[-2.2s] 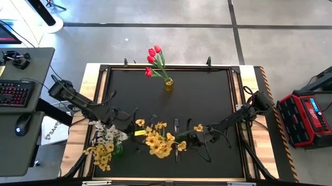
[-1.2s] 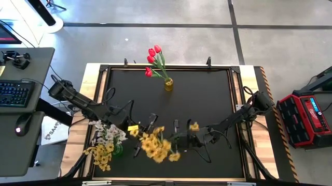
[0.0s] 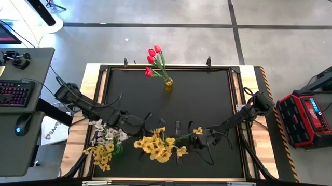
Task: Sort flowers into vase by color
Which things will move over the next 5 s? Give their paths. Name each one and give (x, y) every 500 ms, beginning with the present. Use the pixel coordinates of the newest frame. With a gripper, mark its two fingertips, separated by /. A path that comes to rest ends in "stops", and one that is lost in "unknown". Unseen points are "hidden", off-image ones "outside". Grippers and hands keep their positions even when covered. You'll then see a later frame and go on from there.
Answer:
large yellow flower bunch: (162, 143) (158, 148) (155, 149) (148, 147) (138, 146) (132, 147) (126, 147) (123, 147) stops
white flower bunch: (109, 135) (109, 135) (109, 135) (109, 134) (109, 131) (108, 129) (108, 128) (107, 127) stops
green glass vase: (117, 148) (117, 148) (117, 148) (116, 148) (114, 147) (113, 146) (111, 145) stops
left gripper: (165, 143)/(157, 154) (163, 148)/(161, 150) (162, 148)/(160, 150) (154, 146)/(152, 148) (141, 145)/(139, 148) (133, 146)/(132, 148) (124, 147)/(124, 149) (119, 147)/(119, 150) stops
right gripper: (161, 142)/(161, 144) (161, 140)/(161, 145) (160, 136)/(160, 148) (160, 135)/(159, 148) (159, 135)/(159, 148) (159, 135)/(159, 148) (159, 135)/(159, 147) (156, 135)/(155, 148) (147, 136)/(147, 148) (138, 137)/(139, 149) (131, 138)/(132, 150)

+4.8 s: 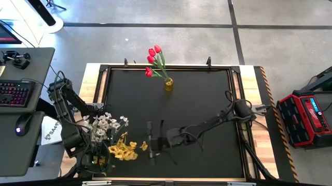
large yellow flower bunch: (124, 148) (123, 148) (122, 148) (121, 149) (121, 150) (120, 151) (124, 154) (130, 148) (154, 128) (172, 125) (175, 130)
white flower bunch: (105, 128) (105, 128) (104, 129) (104, 127) (105, 125) (105, 122) (111, 115) (118, 107) (122, 103) stops
small yellow flower bunch: (98, 159) (97, 158) (96, 158) (94, 154) (92, 150) (89, 146) (98, 126) (113, 108) (121, 102) stops
green glass vase: (110, 144) (109, 144) (109, 144) (108, 143) (108, 142) (107, 142) (110, 139) (114, 136) (112, 135) (107, 134) (105, 133)
left gripper: (120, 148)/(119, 150) (119, 148)/(118, 150) (117, 148)/(117, 150) (117, 145)/(114, 152) (116, 142)/(112, 154) (115, 138)/(109, 156) (117, 143)/(111, 163) (122, 149)/(117, 166) (124, 145)/(121, 160) (121, 138)/(113, 139) (117, 135)/(104, 127)
right gripper: (133, 137)/(134, 150) (128, 138)/(129, 150) (123, 138)/(125, 151) (123, 141)/(124, 150) (123, 144)/(124, 149) (123, 146)/(123, 148) (125, 148)/(126, 150) (133, 143)/(133, 145) (155, 130)/(155, 132) (169, 128)/(169, 130) (171, 133)/(171, 135)

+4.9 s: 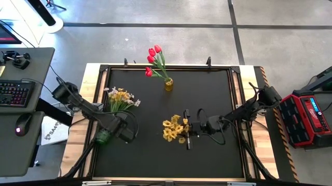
large yellow flower bunch: (174, 130) (175, 133) (175, 133) (176, 133) (176, 132) (176, 132) (181, 131) (178, 129) (154, 126) (138, 125) (136, 125)
white flower bunch: (121, 103) (121, 103) (121, 103) (134, 103) (147, 103) (155, 99) (158, 95) (155, 94) (155, 100) (152, 104) (146, 105)
small yellow flower bunch: (119, 102) (119, 102) (119, 102) (134, 103) (150, 103) (157, 102) (155, 101) (147, 104) (145, 110) (141, 113) (135, 115)
green glass vase: (105, 133) (105, 133) (106, 133) (114, 132) (123, 131) (130, 129) (135, 126) (138, 126) (139, 128) stops
left gripper: (117, 135)/(105, 127) (114, 133)/(103, 127) (113, 133)/(103, 128) (121, 133)/(112, 127) (129, 133)/(121, 126) (136, 130)/(127, 123) (141, 128)/(132, 120) (143, 129)/(134, 121) (144, 132)/(134, 125) (144, 133)/(134, 127) (143, 135)/(134, 128)
right gripper: (171, 132)/(171, 134) (173, 136)/(173, 138) (173, 135)/(173, 137) (173, 135)/(173, 137) (173, 135)/(173, 137) (174, 134)/(174, 136) (178, 134)/(178, 136) (175, 133)/(175, 135) (154, 129)/(154, 132) (140, 127)/(140, 129) (139, 127)/(139, 129)

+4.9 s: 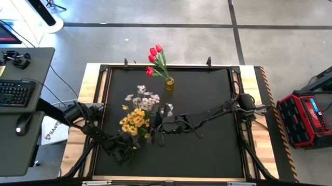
large yellow flower bunch: (136, 125) (136, 125) (136, 125) (138, 126) (140, 128) (141, 130) (135, 128) (126, 113) (120, 91) (122, 89) (122, 89)
white flower bunch: (147, 105) (143, 105) (133, 105) (137, 105) (141, 106) (145, 106) (139, 104) (129, 99) (120, 92) stops
small yellow flower bunch: (135, 115) (135, 116) (139, 114) (139, 116) (139, 118) (140, 120) (133, 118) (124, 108) (118, 92) stops
green glass vase: (139, 130) (138, 134) (138, 136) (138, 136) (138, 135) (138, 135) (138, 133) (137, 126) (136, 116) stops
left gripper: (144, 134)/(134, 127) (143, 137)/(133, 131) (143, 141)/(133, 133) (143, 140)/(133, 133) (143, 139)/(133, 133) (143, 139)/(133, 132) (140, 139)/(130, 131) (137, 136)/(130, 129) (135, 130)/(132, 126) (130, 127)/(127, 124) (122, 129)/(120, 127)
right gripper: (139, 127)/(139, 129) (139, 127)/(139, 129) (139, 127)/(139, 129) (139, 127)/(139, 132) (139, 128)/(139, 136) (140, 129)/(139, 140) (149, 134)/(148, 149) (157, 142)/(156, 158) (160, 139)/(158, 153) (160, 126)/(157, 136) (139, 107)/(137, 117)

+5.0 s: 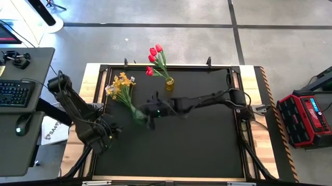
large yellow flower bunch: (122, 89) (122, 89) (123, 90) (123, 90) (123, 90) (123, 90) (123, 91) (123, 92) (125, 93) stops
small yellow flower bunch: (120, 91) (120, 91) (121, 92) (121, 92) (121, 92) (121, 92) (121, 93) (121, 94) (121, 97) (121, 100) (120, 100)
green glass vase: (137, 115) (137, 115) (140, 119) (141, 121) stops
left gripper: (122, 129)/(120, 127) (123, 130)/(121, 127) (124, 130)/(122, 127) (128, 126)/(126, 123) (130, 115)/(128, 113) (128, 96)/(127, 93) (128, 89)/(125, 86) (129, 86)/(123, 83) (130, 87)/(123, 85) (131, 91)/(123, 89) (127, 93)/(120, 93)
right gripper: (139, 107)/(137, 117) (138, 109)/(134, 117) (141, 114)/(135, 120) (143, 114)/(137, 121) (145, 112)/(142, 119) (156, 111)/(155, 118) (159, 114)/(160, 124) (160, 118)/(162, 131) (159, 121)/(161, 136) (157, 123)/(158, 137) (158, 122)/(158, 134)

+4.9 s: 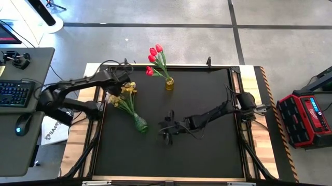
large yellow flower bunch: (125, 96) (125, 96) (125, 96) (125, 96) (125, 95) (123, 95) (123, 95) (127, 94) (134, 92) (135, 91) (136, 90)
white flower bunch: (120, 98) (121, 98) (121, 97) (121, 97) (121, 97) (120, 96) (121, 96) (126, 95) (133, 92) (134, 87) (136, 82)
small yellow flower bunch: (120, 101) (121, 99) (122, 98) (122, 98) (122, 98) (121, 97) (121, 97) (124, 96) (131, 94) (133, 92) (134, 90)
left gripper: (126, 90)/(119, 90) (128, 105)/(122, 106) (131, 119)/(125, 121) (136, 116)/(128, 122) (138, 113)/(130, 120) (136, 112)/(130, 117) (135, 113)/(130, 116) (135, 114)/(130, 116) (138, 113)/(132, 115) stops
right gripper: (157, 123)/(158, 135) (160, 118)/(159, 130) (163, 113)/(160, 125) (162, 113)/(159, 125) stops

